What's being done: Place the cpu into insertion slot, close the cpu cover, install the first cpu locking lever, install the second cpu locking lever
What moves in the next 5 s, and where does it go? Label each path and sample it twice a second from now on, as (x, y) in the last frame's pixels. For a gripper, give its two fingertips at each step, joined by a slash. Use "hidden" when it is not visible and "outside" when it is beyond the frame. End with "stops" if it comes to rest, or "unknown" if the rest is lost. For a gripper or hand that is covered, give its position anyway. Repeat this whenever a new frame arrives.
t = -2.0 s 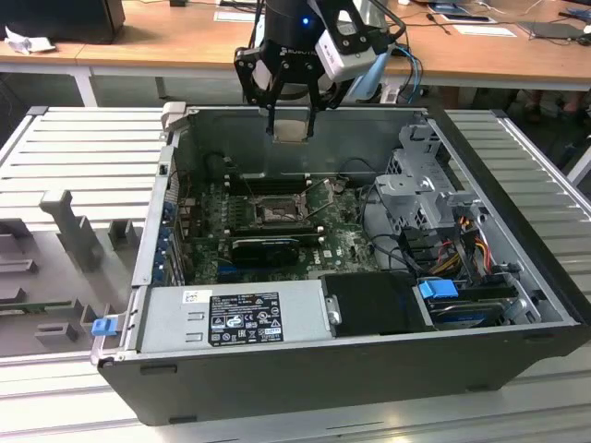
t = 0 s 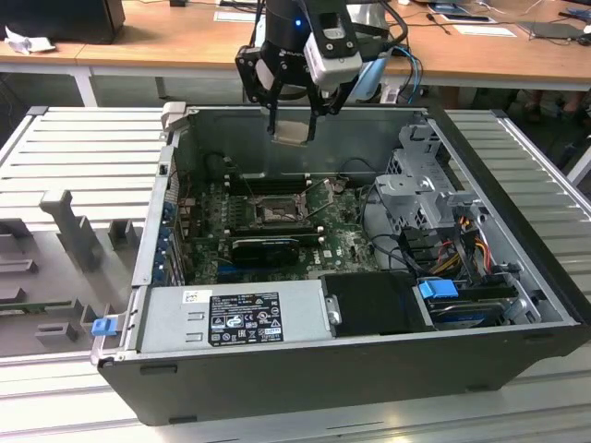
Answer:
square silver CPU: (291, 133) (291, 134) (292, 136) (292, 137) (292, 138) (293, 139) (293, 140) (294, 141) stops
gripper: (309, 138)/(276, 133) (309, 140)/(277, 134) (310, 143)/(278, 135) (310, 145)/(279, 136) (310, 146)/(280, 136) (311, 149)/(282, 137) (311, 150)/(284, 137) (311, 151)/(284, 138) (310, 153)/(284, 140) stops

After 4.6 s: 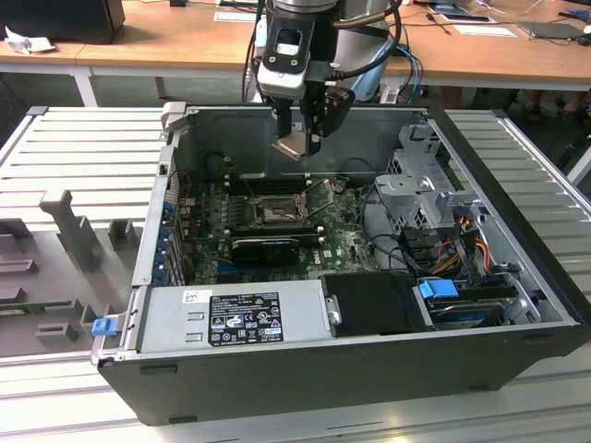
square silver CPU: (295, 144) (295, 145) (295, 146) (295, 148) (296, 149) (297, 150) (298, 153) (299, 156) (299, 159) (299, 161) (299, 166)
gripper: (310, 155)/(286, 140) (310, 157)/(288, 141) (310, 159)/(290, 142) (309, 160)/(292, 143) (309, 162)/(293, 143) (308, 164)/(295, 145) (307, 166)/(297, 146) (306, 167)/(298, 147) (305, 173)/(298, 153) (303, 176)/(299, 155) (303, 178)/(299, 158)

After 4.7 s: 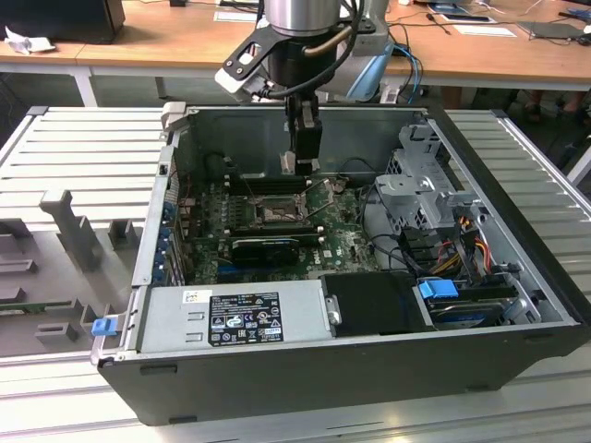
square silver CPU: (299, 162) (299, 169) (296, 174) (293, 178) (292, 182) (291, 186) (289, 190) (289, 193) (287, 195) (285, 197) (284, 199)
gripper: (303, 176)/(299, 156) (302, 183)/(298, 162) (301, 189)/(296, 169) (296, 192)/(292, 171) (294, 194)/(291, 174) (294, 199)/(290, 178) (292, 205)/(289, 185) (291, 206)/(288, 186) (289, 208)/(286, 189) (287, 211)/(284, 191) (285, 212)/(282, 193)

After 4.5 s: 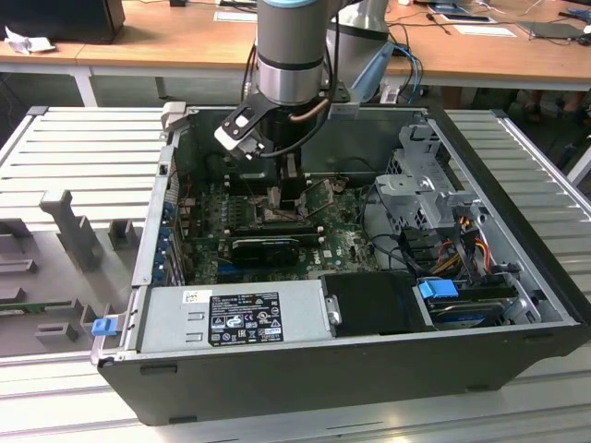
square silver CPU: (285, 197) (284, 199) (282, 202) (281, 204) (280, 206) stops
gripper: (287, 211)/(284, 191) (285, 212)/(282, 193) (282, 214)/(280, 195) (281, 217)/(279, 198) (280, 217)/(278, 199) (280, 219)/(278, 200) stops

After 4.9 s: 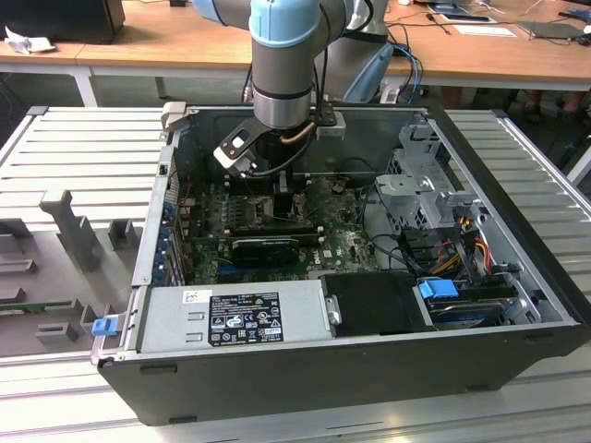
gripper: (281, 223)/(279, 201) (281, 223)/(279, 202) (281, 224)/(279, 203) (281, 223)/(279, 202) (281, 218)/(279, 197) (280, 213)/(279, 203) (280, 208)/(280, 207) (280, 205)/(280, 205) stops

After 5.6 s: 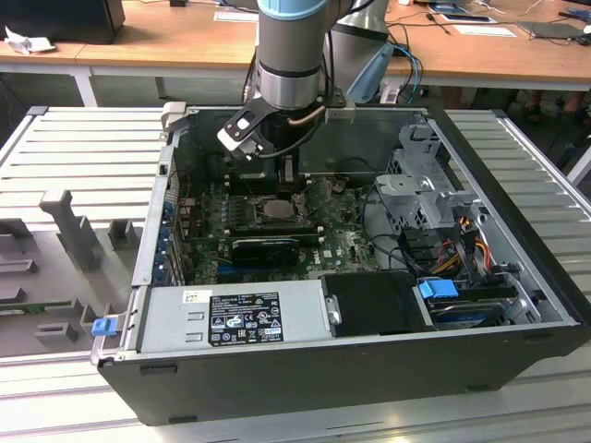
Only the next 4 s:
gripper: (284, 201)/(284, 200) (284, 198)/(284, 198) (284, 196)/(284, 196) (285, 194)/(285, 194) (285, 193)/(285, 192) (285, 188)/(285, 188) (288, 188)/(288, 188) (294, 188)/(294, 187) (302, 187)/(302, 187)

